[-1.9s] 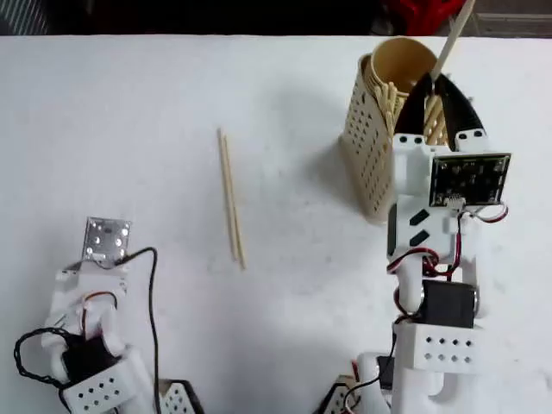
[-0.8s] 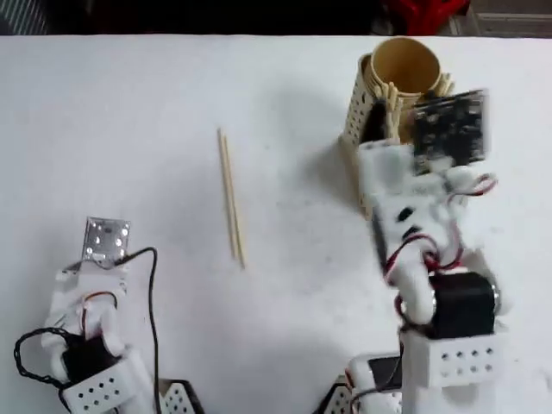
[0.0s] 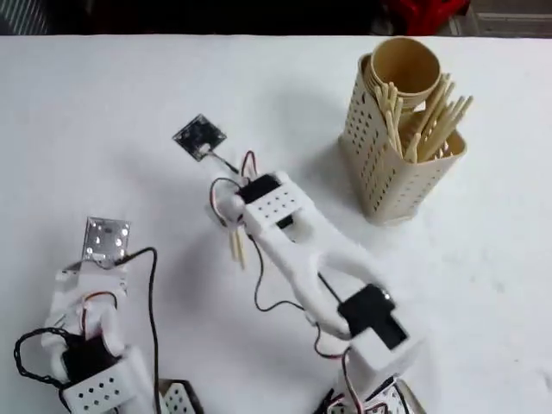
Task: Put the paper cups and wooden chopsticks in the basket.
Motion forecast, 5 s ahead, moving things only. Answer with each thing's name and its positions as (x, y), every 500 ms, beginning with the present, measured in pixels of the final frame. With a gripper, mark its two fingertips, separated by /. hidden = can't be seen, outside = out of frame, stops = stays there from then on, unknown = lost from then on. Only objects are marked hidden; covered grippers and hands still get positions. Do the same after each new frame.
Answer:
wooden chopstick: (235, 202) (238, 201) (254, 189) (262, 189) (269, 186) (274, 174) (278, 162) (329, 114) (429, 67) (417, 94) (428, 119)
wooden chopstick: (228, 195) (231, 192) (245, 183) (247, 183) (249, 183) (255, 183) (261, 184) stops
right gripper: (224, 204)/(253, 184) (231, 208)/(257, 190) (255, 194)/(266, 186) (261, 191)/(268, 186) (264, 184)/(271, 180) (269, 173)/(277, 169) (274, 162)/(282, 158) (323, 108)/(334, 104) (424, 52)/(436, 52) (412, 85)/(433, 84) (364, 118)/(402, 105)

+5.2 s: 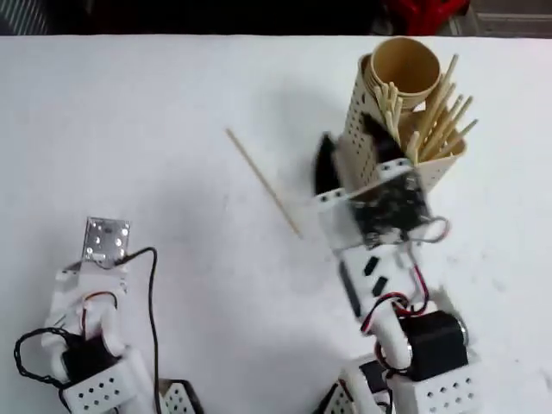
wooden chopstick: (265, 184) hidden hidden (265, 184) (267, 194) (276, 175) (356, 116) (430, 65) (415, 81) (426, 106) (429, 111)
right gripper: (326, 132)/(363, 112) (255, 182)/(288, 160) (251, 185)/(279, 166) (261, 185)/(274, 176) (260, 189)/(268, 184) (272, 176)/(280, 170) (352, 108)/(364, 104) (426, 49)/(439, 47) (415, 80)/(432, 79) (452, 101)/(498, 98) (461, 128)/(511, 131)

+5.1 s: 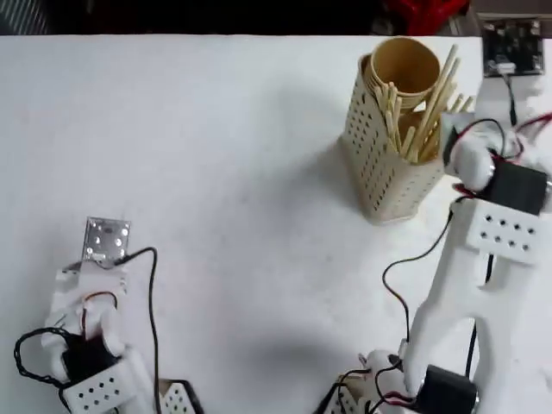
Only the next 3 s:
left gripper: (93, 291)/(103, 293) (93, 291)/(103, 293) (119, 292)/(129, 295) (146, 293)/(155, 297) (161, 294)/(170, 298) stops
right gripper: (461, 134)/(511, 138) (433, 212)/(465, 217) (404, 245)/(427, 247) (376, 279)/(389, 276) (359, 299)/(367, 293) stops

